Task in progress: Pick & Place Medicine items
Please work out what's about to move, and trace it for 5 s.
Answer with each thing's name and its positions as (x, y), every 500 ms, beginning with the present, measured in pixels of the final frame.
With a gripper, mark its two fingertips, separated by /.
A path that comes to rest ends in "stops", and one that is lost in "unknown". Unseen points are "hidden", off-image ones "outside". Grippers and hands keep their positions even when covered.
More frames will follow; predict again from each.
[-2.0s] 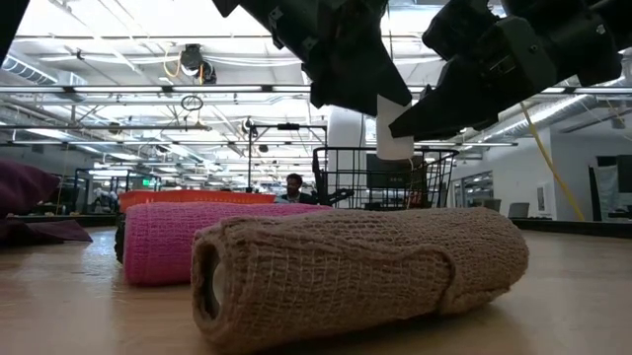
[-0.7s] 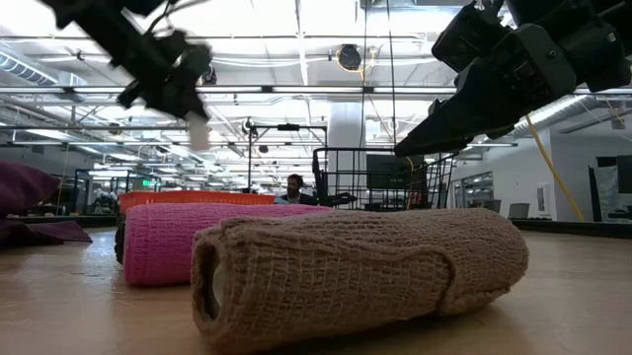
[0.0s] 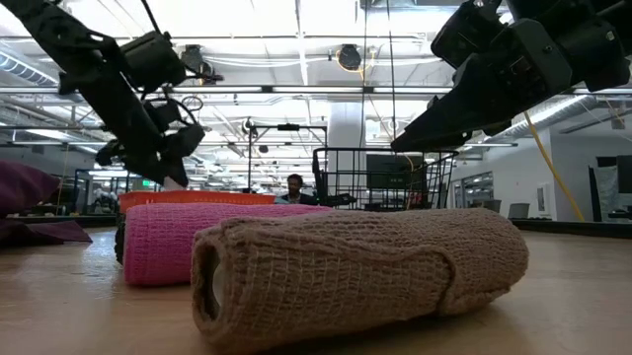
tan bandage roll: (357, 275) (357, 275) (357, 275) (357, 275) (346, 254) (317, 203) (288, 151) (276, 41) (312, 103) (284, 105) (275, 91)
robot's left gripper: (175, 185)/(187, 184) (174, 197)/(192, 196) (176, 189)/(202, 186) (212, 126)/(232, 109) (223, 119)/(243, 98) (226, 133)/(247, 113) (237, 151)/(258, 133) (240, 151)/(260, 134) (275, 96)/(278, 52) (282, 74)/(283, 23) (284, 101)/(287, 55)
robot's right gripper: (402, 129)/(392, 143) (402, 129)/(392, 142) (401, 127)/(391, 141) (443, 70)/(413, 100) (520, 18)/(416, 78) (484, 259)/(390, 238) (478, 236)/(432, 233) (413, 75)/(405, 80) (362, 101)/(360, 101) (322, 102)/(321, 101) (312, 90)/(312, 89)

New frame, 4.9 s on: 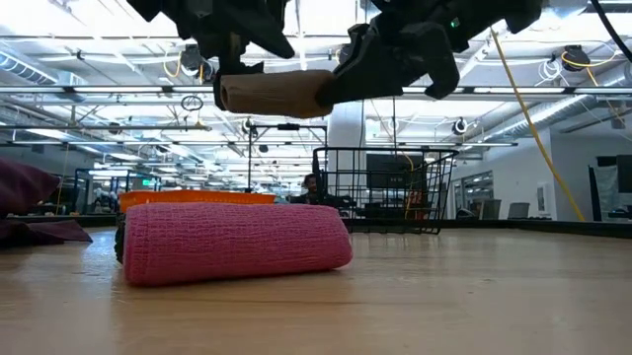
tan bandage roll: (276, 94) (269, 81) (244, 93) (214, 155) hidden hidden hidden hidden hidden hidden hidden
robot's left gripper: (289, 100)/(293, 56) (281, 108)/(285, 69) (256, 98)/(257, 95) (212, 162)/(215, 161) (216, 201)/(218, 201) (211, 207)/(216, 208) (210, 208)/(215, 209) (210, 210)/(215, 210) (208, 206)/(228, 204) (248, 129)/(270, 112) (284, 41)/(300, 5)
robot's right gripper: (315, 93)/(314, 92) (306, 77)/(306, 77) (319, 58)/(317, 61) (355, 58)/(352, 64) (358, 62)/(355, 67) (358, 63)/(355, 68) (364, 57)/(358, 64) (390, 21)/(371, 40) (403, 15)/(376, 40) (391, 79)/(361, 99) (335, 221)/(299, 218)

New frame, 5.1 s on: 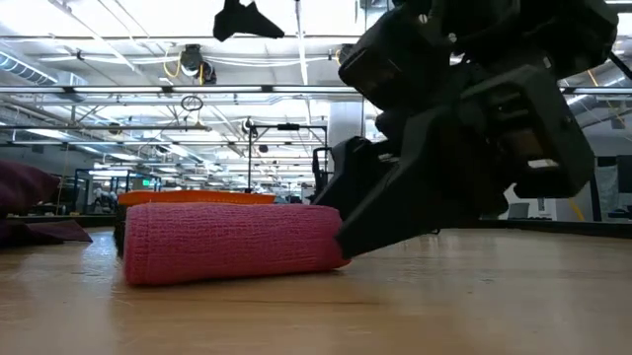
pink bandage roll: (235, 243) (231, 243) (227, 236) (251, 184) (304, 80) (301, 61) (298, 41) (297, 29) (302, 44) (295, 49) (289, 54)
robot's left gripper: (286, 37)/outside (286, 33)/outside (285, 35)/outside (285, 36)/outside (307, 72)/(319, 7) (328, 86)/(339, 5) (326, 86)/(330, 63) (317, 43)/(317, 43) outside (298, 54)/(290, 6) (306, 84)/(302, 47)
robot's right gripper: (334, 238)/(299, 231) (325, 223)/(297, 226) (319, 271)/(299, 265) (341, 164)/(334, 165) (357, 86)/(354, 86) (355, 79)/(352, 77) (354, 79)/(351, 78) (353, 34)/(344, 36) (350, 55)/(348, 55) (337, 60)/(336, 60) (335, 56)/(333, 57)

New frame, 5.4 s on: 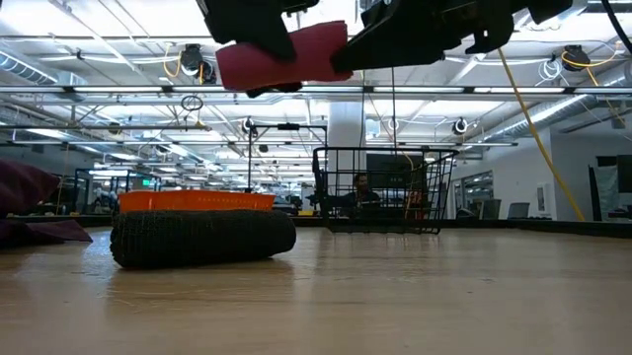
pink bandage roll: (283, 57) (251, 77) (220, 151) (209, 187) hidden hidden hidden hidden hidden hidden hidden
black bandage roll: (201, 238) (201, 238) (201, 238) (201, 238) (201, 238) (201, 238) (201, 238) (199, 226) (187, 229) stops
robot's left gripper: (300, 95)/(294, 65) (270, 88)/(270, 82) (223, 176)/(227, 175) (215, 204)/(219, 203) (206, 206)/(227, 202) (254, 127)/(273, 103) (295, 49)/(303, 7) (292, 53)/(301, 11) stops
robot's right gripper: (331, 48)/(329, 49) (357, 74)/(347, 84) (382, 77)/(370, 87) (374, 69)/(363, 79) (374, 68)/(363, 78) (343, 60)/(330, 77) (281, 161)/(266, 168) (263, 222)/(250, 219) (255, 217)/(248, 211) (254, 220)/(248, 208) (252, 215)/(250, 213)

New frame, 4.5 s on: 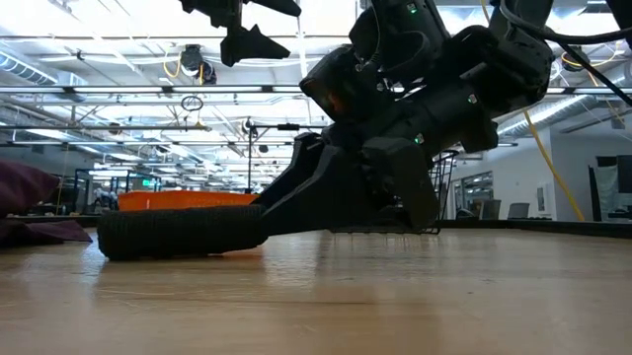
black bandage roll: (183, 232) (182, 227) (244, 184) (323, 143) (331, 125) (327, 119) (313, 102) (267, 107) (220, 157) (214, 179) (214, 190)
robot's left gripper: (291, 55)/(300, 13) (291, 55)/(300, 13) (283, 75)/(293, 33) (307, 91)/(317, 60) (331, 124)/(345, 116) (331, 129)/(342, 121) (335, 127)/(338, 123) (265, 106)/(269, 104) (230, 167)/(234, 167) (222, 189)/(226, 188) (216, 190)/(229, 189)
robot's right gripper: (254, 220)/(248, 208) (252, 215)/(250, 213) (304, 160)/(304, 160) (370, 128)/(370, 128) (373, 115)/(373, 115) (367, 104)/(367, 104) (368, 103)/(367, 103) (396, 55)/(389, 63) (399, 60)/(393, 68) (398, 57)/(391, 64) (397, 55)/(390, 62)

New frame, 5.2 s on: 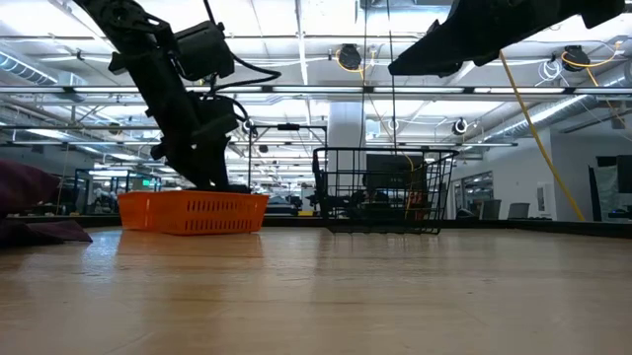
purple fabric bag: (26, 205) (26, 205) (26, 205) (29, 210) (140, 229) (162, 219) (162, 219) (160, 224) stops
robot's left gripper: (212, 192)/(228, 190) (184, 147)/(199, 133) outside outside (175, 187)/(178, 181) (262, 57)/(262, 55) outside (89, 161)/outside outside (76, 147)/outside (80, 231)/outside
robot's right gripper: (397, 54)/(390, 63) (398, 55)/(391, 64) (400, 51)/(392, 60) (403, 45)/(393, 56) (408, 14)/(395, 27) outside outside outside outside outside outside

